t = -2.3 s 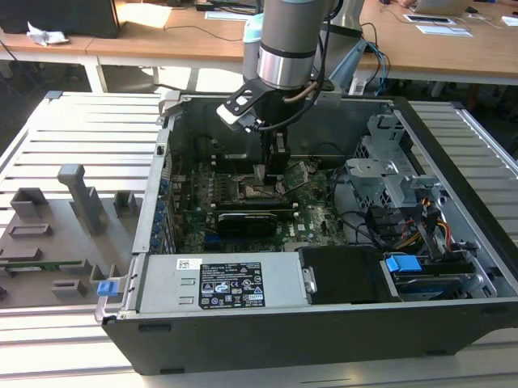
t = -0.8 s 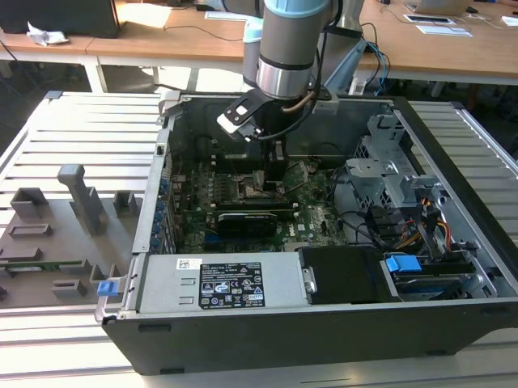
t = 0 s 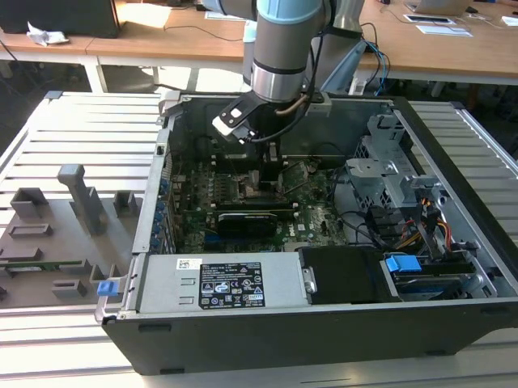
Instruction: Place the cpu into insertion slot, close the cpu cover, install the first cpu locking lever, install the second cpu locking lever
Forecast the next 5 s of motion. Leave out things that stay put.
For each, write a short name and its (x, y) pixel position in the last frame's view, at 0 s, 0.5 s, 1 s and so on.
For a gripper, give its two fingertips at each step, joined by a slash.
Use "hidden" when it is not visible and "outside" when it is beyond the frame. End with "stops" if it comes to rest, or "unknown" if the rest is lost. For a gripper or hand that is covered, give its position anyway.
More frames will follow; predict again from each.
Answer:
gripper: (263, 190)/(261, 174) (261, 192)/(259, 176) (260, 194)/(258, 177) (260, 195)/(258, 179) (260, 196)/(258, 180) (260, 196)/(258, 180) (260, 196)/(258, 180) (260, 195)/(258, 176) (260, 192)/(258, 180) (259, 189)/(258, 187) (258, 189)/(258, 189)

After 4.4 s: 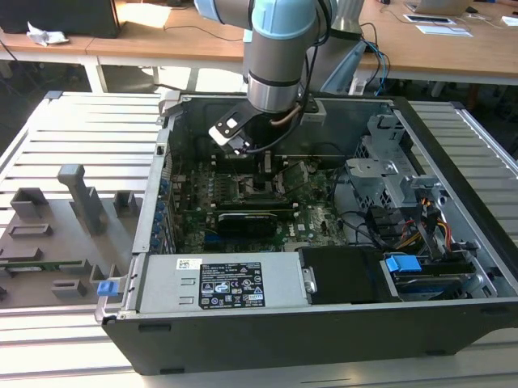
gripper: (259, 190)/(258, 185) (258, 189)/(258, 189) (257, 189)/(257, 189) (264, 190)/(263, 189) (268, 187)/(268, 187) (269, 178)/(269, 178) (270, 170)/(270, 170) (271, 161)/(271, 161) (271, 160)/(271, 159) stops

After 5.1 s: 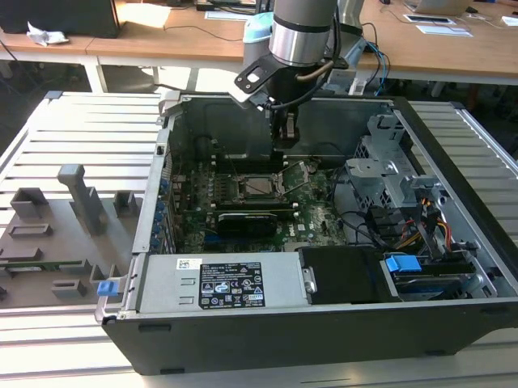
gripper: (279, 159)/(279, 159) (298, 159)/(298, 158) (313, 157)/(313, 157) (319, 156)/(319, 156) (328, 154)/(328, 154) (333, 155)/(333, 155) (334, 157)/(334, 157) (335, 159)/(335, 159) (336, 160)/(336, 160) (336, 164)/(336, 164) (333, 168)/(332, 168)

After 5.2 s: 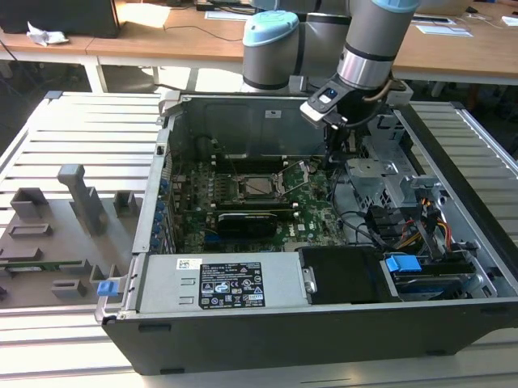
gripper: (329, 169)/(328, 169) (321, 170)/(321, 170) (316, 171)/(316, 171) (314, 171)/(314, 171) (314, 171)/(314, 171) (309, 171)/(309, 171) (307, 171)/(307, 171) (304, 171)/(304, 171) (302, 171)/(302, 171) (299, 171)/(299, 171) (296, 171)/(296, 171)

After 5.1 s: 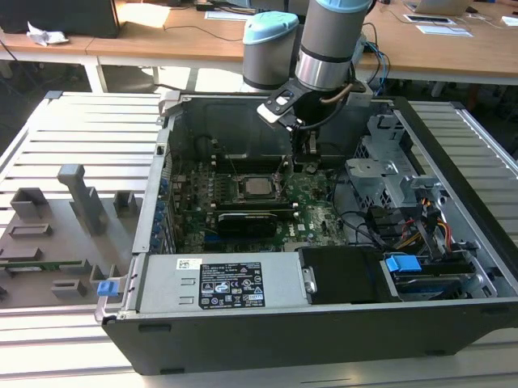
metal CPU socket cover: (284, 173) (282, 172) (281, 172) (280, 172) (279, 172) (265, 181) (259, 185) stops
gripper: (295, 171)/(295, 171) (293, 171)/(293, 171) (290, 171)/(290, 171) (288, 171)/(288, 171) (287, 171)/(287, 171) (284, 171)/(284, 171) (282, 171)/(282, 171) (275, 171)/(275, 171) (261, 173)/(261, 172) (248, 175)/(248, 175) (242, 183)/(242, 183)

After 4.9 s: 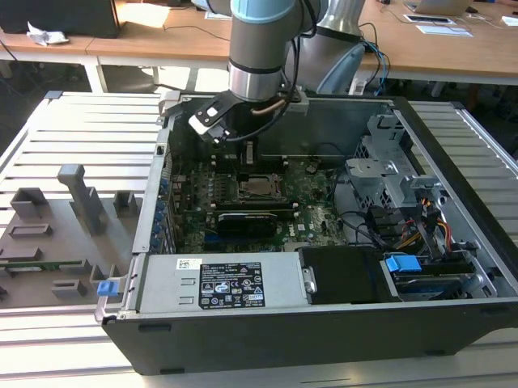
gripper: (243, 181)/(243, 180) (242, 186)/(242, 185) (241, 186)/(241, 186) (241, 186)/(241, 185) (242, 185)/(242, 185) (243, 185)/(243, 185) (245, 185)/(245, 185) (248, 184)/(248, 184) (249, 183)/(249, 182) (250, 175)/(250, 175) (250, 172)/(250, 172)

